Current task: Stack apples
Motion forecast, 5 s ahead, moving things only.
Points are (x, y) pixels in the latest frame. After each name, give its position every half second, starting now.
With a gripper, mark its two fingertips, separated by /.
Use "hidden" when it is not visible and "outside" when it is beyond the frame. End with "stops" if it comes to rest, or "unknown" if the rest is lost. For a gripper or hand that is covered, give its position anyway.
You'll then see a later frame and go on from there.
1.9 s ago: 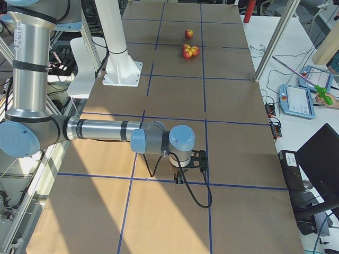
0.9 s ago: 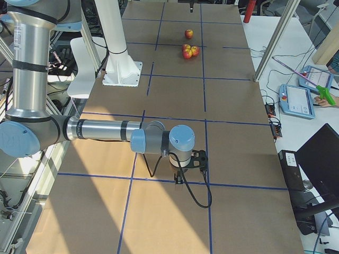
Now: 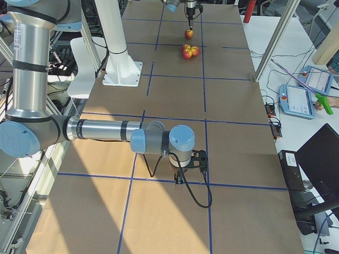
red-yellow apple: (189, 34) (189, 34) (189, 34) (189, 33) (190, 33) (191, 32) (190, 36) (189, 41) stops
robot's left gripper: (188, 30)/(189, 34) (188, 32)/(189, 36) (186, 35)/(187, 39) (186, 37)/(187, 41) (187, 36)/(187, 40) (188, 35)/(190, 38) (186, 43)/(188, 46) (185, 46)/(187, 50) stops

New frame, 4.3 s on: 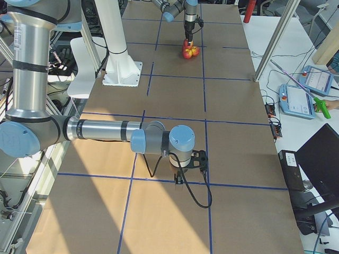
robot's left gripper: (186, 46)/(187, 50) (187, 46)/(188, 49) (187, 46)/(189, 50) (187, 47)/(189, 50) (187, 46)/(189, 50) (188, 44)/(190, 49) (196, 32)/(198, 36) (202, 11)/(201, 16) outside/(199, 1) outside outside

